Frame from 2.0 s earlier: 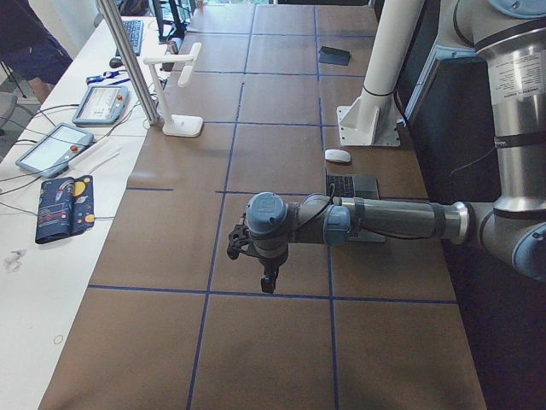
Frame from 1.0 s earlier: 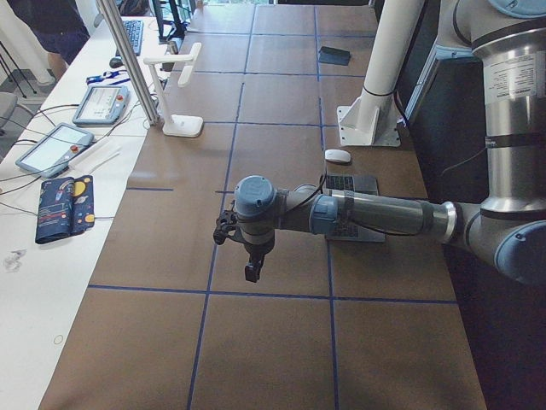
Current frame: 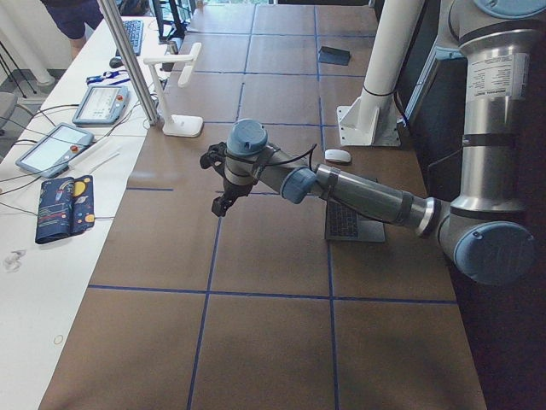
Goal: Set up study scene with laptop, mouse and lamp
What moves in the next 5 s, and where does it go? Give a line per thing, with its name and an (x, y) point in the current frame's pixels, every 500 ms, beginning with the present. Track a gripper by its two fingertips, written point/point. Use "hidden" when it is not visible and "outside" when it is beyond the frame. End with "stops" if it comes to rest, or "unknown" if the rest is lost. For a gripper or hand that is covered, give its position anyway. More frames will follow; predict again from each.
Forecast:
grey laptop: (352, 207) (352, 207) (352, 207) (352, 207) (352, 207) (352, 206) (352, 205) (336, 198) (300, 185) (272, 171) (248, 157)
robot's left gripper: (224, 215)/(245, 196) (248, 172)/(272, 161) (294, 155)/(319, 148) (316, 159)/(341, 154) (317, 170)/(342, 165) (320, 177)/(334, 174) (317, 177)/(319, 177) (304, 170)/(306, 170) (274, 154)/(275, 154) (238, 129)/(240, 130) (208, 113)/(209, 113)

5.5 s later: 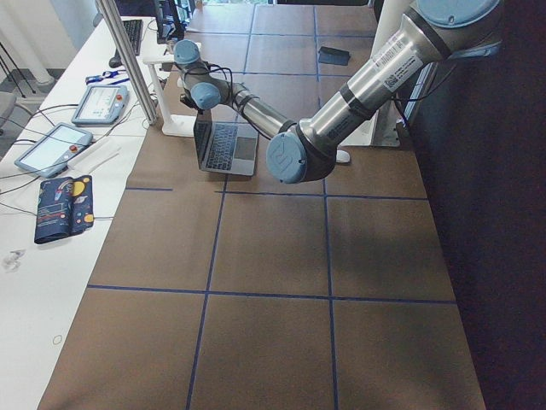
robot's left gripper: (202, 113)/(203, 113) (197, 113)/(207, 114) (180, 112)/(203, 114) (175, 146)/(200, 143) (179, 185)/(201, 170) (191, 214)/(208, 193) (196, 216)/(211, 195) (196, 215)/(211, 194) (195, 211)/(211, 189) stops
robot's right gripper: (288, 3)/outside (288, 3)/outside (288, 3)/outside (288, 3)/outside (286, 2)/outside (288, 11)/(286, 5) (301, 30)/(300, 24) (315, 45)/(315, 38) (323, 50)/(323, 42) (326, 54)/(327, 46) (326, 54)/(327, 47)

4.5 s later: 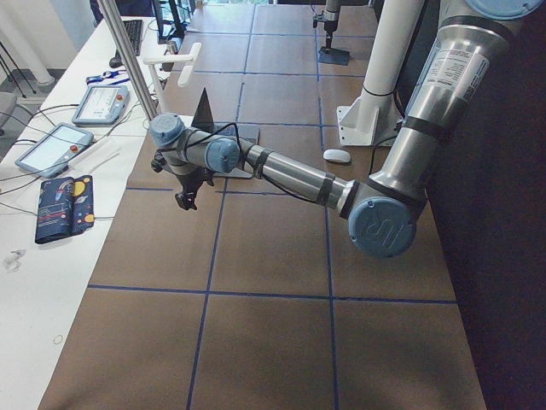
black mouse pad: (334, 56) (334, 56) (330, 59) (323, 62) (310, 68) (286, 80) (262, 92) (249, 99) (243, 104) (239, 108) (239, 108)
robot's left gripper: (196, 208)/(211, 187) (195, 207)/(211, 186) (195, 205)/(211, 184) (195, 204)/(211, 183) (196, 205)/(212, 184) (197, 206)/(213, 184) (198, 207)/(213, 185) (198, 207)/(213, 186) (198, 207)/(213, 185) (199, 201)/(214, 179) (213, 181)/(229, 162)
robot's right gripper: (326, 54)/(327, 46) (326, 54)/(327, 47) (326, 51)/(326, 51) (320, 53)/(320, 53) (303, 60)/(303, 60) (280, 70)/(280, 70) (253, 81)/(253, 81) (235, 91)/(235, 91) (230, 95)/(230, 95) (228, 91)/(234, 86) (232, 68)/(237, 59)

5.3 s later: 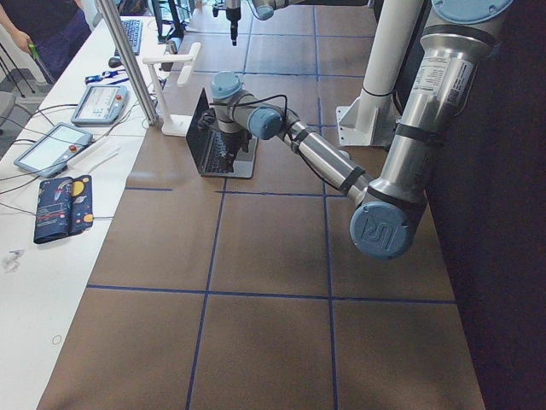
white computer mouse: (337, 156) (337, 156) (337, 156) (337, 156) (337, 156) (337, 156) (337, 156) (337, 156) (333, 152) (321, 139) (302, 122)
robot's left gripper: (232, 171)/(245, 153) (260, 159)/(271, 141) (280, 160)/(287, 143) (308, 162)/(312, 145) (328, 161)/(331, 146) (338, 162)/(341, 147) (339, 161)/(343, 146) (338, 162)/(340, 148) (335, 161)/(337, 151) (327, 148)/(329, 138) (303, 130)/(305, 120)
robot's right gripper: (235, 47)/(236, 38) (249, 17)/(246, 10) outside outside stops

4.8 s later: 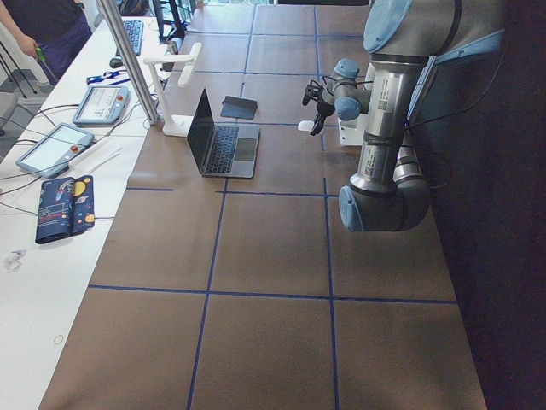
white computer mouse: (311, 126) (285, 113) (265, 101) (248, 91) (242, 98) (241, 102) (241, 103) (241, 103) (241, 103) hidden hidden
robot's left gripper: (312, 135)/(314, 125) (286, 122)/(288, 112) (266, 104)/(267, 96) (249, 97)/(251, 90) (241, 104)/(243, 96) (242, 106)/(244, 98) (239, 104)/(244, 92) (238, 104)/(242, 91) (249, 116)/(254, 102) (251, 135)/(260, 121) (234, 173)/(248, 158)

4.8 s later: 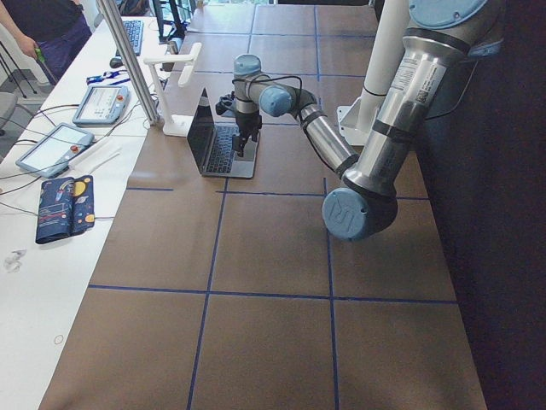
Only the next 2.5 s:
robot's left gripper: (240, 157)/(253, 143) (230, 214)/(246, 195) (238, 269)/(253, 243) (251, 293)/(262, 264) (249, 296)/(259, 267) (251, 298)/(260, 268)

